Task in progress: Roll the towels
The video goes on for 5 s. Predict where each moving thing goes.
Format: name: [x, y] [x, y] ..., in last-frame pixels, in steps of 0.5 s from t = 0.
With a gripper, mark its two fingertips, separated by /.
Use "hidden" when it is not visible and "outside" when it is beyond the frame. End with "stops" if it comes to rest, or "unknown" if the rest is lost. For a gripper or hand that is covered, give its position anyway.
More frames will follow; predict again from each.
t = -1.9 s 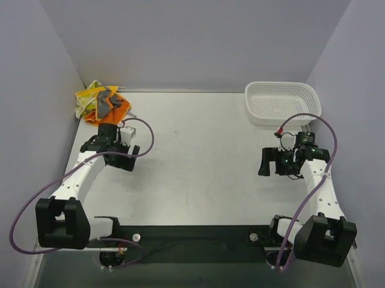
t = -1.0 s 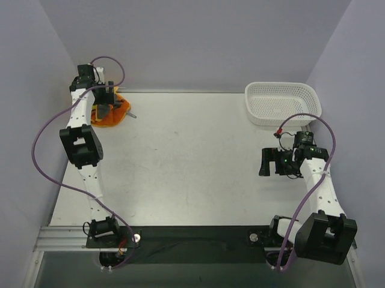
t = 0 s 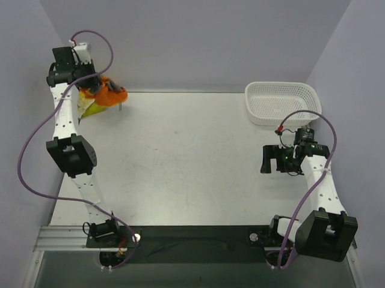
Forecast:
orange and grey towel: [105, 93] [188, 152] [189, 172] [190, 184] [194, 184] [202, 178] [207, 176] [207, 177] [206, 176] [206, 176] [205, 172]
robot's left gripper: [101, 83]/[101, 83] [159, 129]/[167, 136] [151, 157]/[159, 165] [154, 156]/[164, 160] [160, 151]/[170, 154] [172, 152]/[172, 152] [146, 161]/[153, 163] [144, 137]/[153, 140] [147, 143]/[156, 147] [150, 144]/[158, 149] [151, 144]/[151, 144]
robot's right gripper: [261, 171]/[282, 170] [255, 160]/[275, 158] [236, 166]/[250, 161] [217, 184]/[226, 177] [222, 184]/[223, 183] [246, 176]/[247, 175] [247, 190]/[255, 185] [240, 154]/[248, 150] [239, 154]/[246, 151] [241, 153]/[242, 152] [246, 146]/[248, 145]

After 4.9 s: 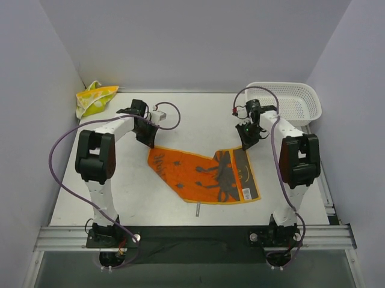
orange and grey towel: [206, 176] [196, 149] [190, 169] [191, 172] [190, 163] [190, 163] [189, 163] [188, 165] stops
robot's left gripper: [153, 146]/[153, 146] [135, 120]/[135, 120] [116, 145]/[116, 145] [131, 151]/[131, 151] [136, 139]/[138, 140] [131, 150]/[134, 151] [139, 179]/[139, 179] [133, 183]/[133, 183] [131, 155]/[141, 163] [134, 132]/[143, 136] [133, 136]/[143, 139]
robot's right gripper: [244, 149]/[246, 148] [256, 134]/[258, 133] [264, 159]/[266, 158] [248, 150]/[249, 149] [242, 139]/[247, 137] [244, 151]/[250, 148] [243, 180]/[244, 179] [247, 188]/[249, 187] [240, 159]/[250, 153] [240, 143]/[247, 140] [238, 147]/[244, 145]

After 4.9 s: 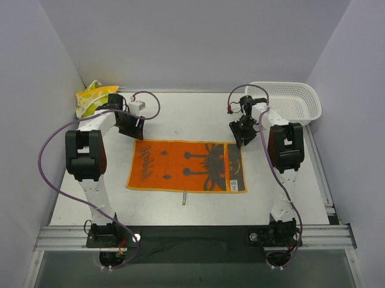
orange and grey towel: [187, 166] [188, 166] [189, 160] [189, 159] [188, 165] [188, 168] [188, 168] [188, 169] [188, 170] [191, 168] [195, 166]
robot's left gripper: [133, 135]/[143, 138] [135, 139]/[140, 141] [139, 136]/[139, 136] [134, 131]/[134, 131] [133, 163]/[133, 163] [133, 166]/[133, 166] [131, 162]/[131, 162] [131, 172]/[132, 173] [129, 169]/[133, 175] [136, 168]/[140, 171] [145, 168]/[151, 172]
robot's right gripper: [238, 147]/[244, 145] [239, 146]/[241, 145] [239, 139]/[241, 138] [243, 136]/[245, 136] [246, 164]/[248, 163] [244, 166]/[246, 165] [246, 165]/[247, 164] [244, 169]/[247, 167] [241, 163]/[247, 161] [237, 168]/[242, 166] [244, 154]/[252, 151]

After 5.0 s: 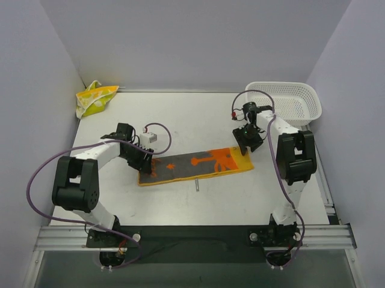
orange and grey towel: [195, 166] [195, 166] [195, 166] [196, 166] [196, 166] [194, 166] [199, 164] [199, 163] [189, 166] stops
robot's left gripper: [145, 169]/[151, 172] [144, 162]/[152, 166] [143, 161]/[152, 165] [143, 161]/[151, 165] [143, 161]/[151, 165] [143, 161]/[152, 165] [142, 159]/[150, 163] [138, 159]/[147, 162] [139, 165]/[147, 166] stops
robot's right gripper: [243, 154]/[252, 151] [244, 162]/[252, 160] [244, 163]/[253, 162] [244, 160]/[253, 159] [243, 157]/[252, 157] [242, 159]/[250, 158] [250, 157]/[252, 157] [230, 151]/[232, 151] [201, 158]/[203, 158] [195, 160]/[197, 159] [189, 163]/[196, 160]

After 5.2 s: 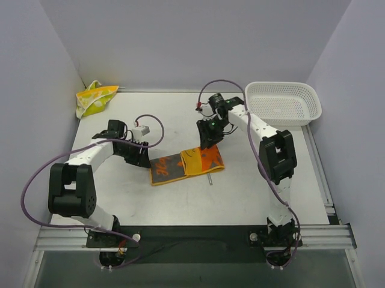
orange and grey towel: [187, 166] [188, 165] [188, 162] [190, 162] [191, 160] [191, 159] [191, 159] [192, 160] [192, 164] [192, 164] [192, 159]
robot's left gripper: [145, 164]/[151, 166] [154, 164]/[156, 165] [160, 140]/[165, 143] [163, 157]/[168, 158] [167, 141]/[172, 142] [178, 164]/[180, 176] [188, 187]/[186, 196] [187, 197]/[187, 197] [189, 189]/[189, 189] [189, 175]/[189, 175] [189, 166]/[189, 166]
robot's right gripper: [201, 150]/[207, 148] [212, 170]/[214, 169] [213, 166]/[217, 165] [215, 178]/[218, 178] [198, 183]/[202, 183] [194, 168]/[199, 169] [194, 173]/[199, 174] [194, 174]/[199, 174] [194, 169]/[199, 168] [200, 160]/[206, 160] [200, 162]/[206, 162]

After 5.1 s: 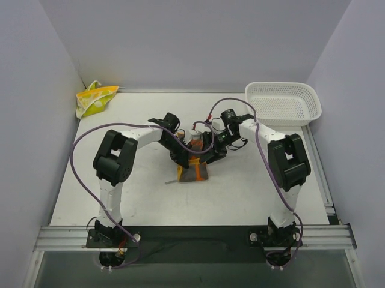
orange and grey towel: [192, 158] [191, 157] [186, 160] [184, 162] [185, 163] [185, 164] [185, 164] [182, 165] [180, 166] [179, 169] [180, 176]
robot's left gripper: [188, 167]/[188, 167] [185, 164]/[186, 167] [163, 165]/[166, 173] [184, 172]/[183, 184] [182, 179]/[181, 183] [183, 183]/[183, 183] [183, 182]/[183, 183] [180, 184]/[180, 184] [176, 184]/[176, 184] [173, 185]/[174, 184] [149, 166]/[151, 167]
robot's right gripper: [200, 162]/[206, 163] [199, 170]/[203, 170] [198, 173]/[201, 173] [195, 176]/[199, 176] [196, 176]/[199, 176] [215, 161]/[225, 158] [220, 181]/[228, 172] [197, 187]/[199, 173] [181, 188]/[182, 177] [180, 186]/[180, 183] [182, 195]/[182, 193]

